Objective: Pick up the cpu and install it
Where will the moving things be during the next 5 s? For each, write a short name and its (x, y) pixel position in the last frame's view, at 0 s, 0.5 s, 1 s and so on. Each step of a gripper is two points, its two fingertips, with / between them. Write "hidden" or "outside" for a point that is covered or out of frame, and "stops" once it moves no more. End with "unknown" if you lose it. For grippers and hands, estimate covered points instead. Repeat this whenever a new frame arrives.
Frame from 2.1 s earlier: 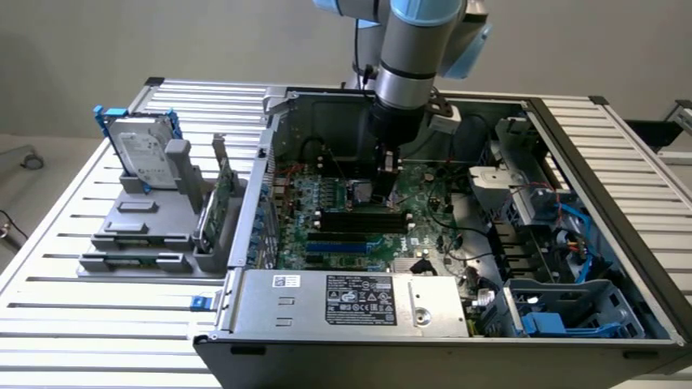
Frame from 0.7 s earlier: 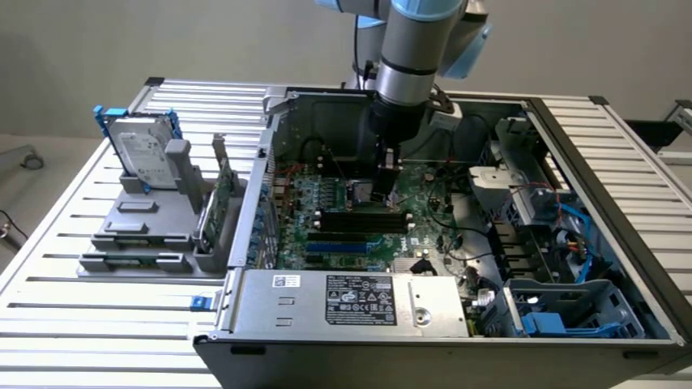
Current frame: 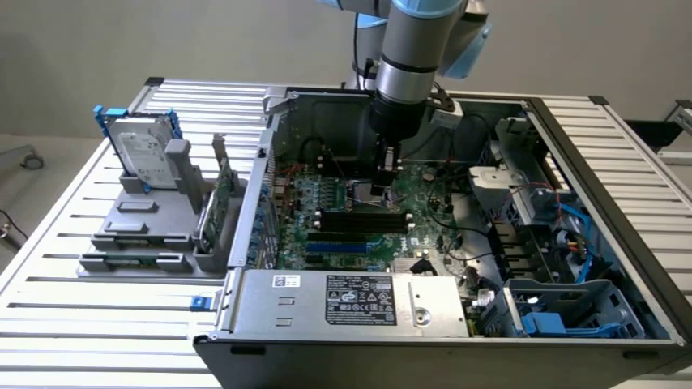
gripper: (377, 194)/(377, 185) (377, 190)/(377, 188) (381, 189)/(381, 189) (386, 190)/(386, 190) stops

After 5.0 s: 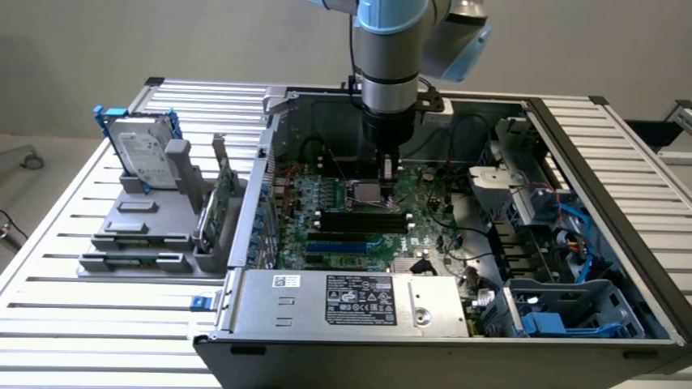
gripper: (386, 192)/(386, 192) (386, 192)/(386, 192) (386, 192)/(386, 192) (386, 191)/(386, 191) (387, 188)/(387, 187) (388, 181)/(388, 181) (390, 176)/(389, 176) (393, 174)/(393, 174) (394, 173)/(394, 173) (403, 167)/(403, 167) (415, 164)/(415, 163)

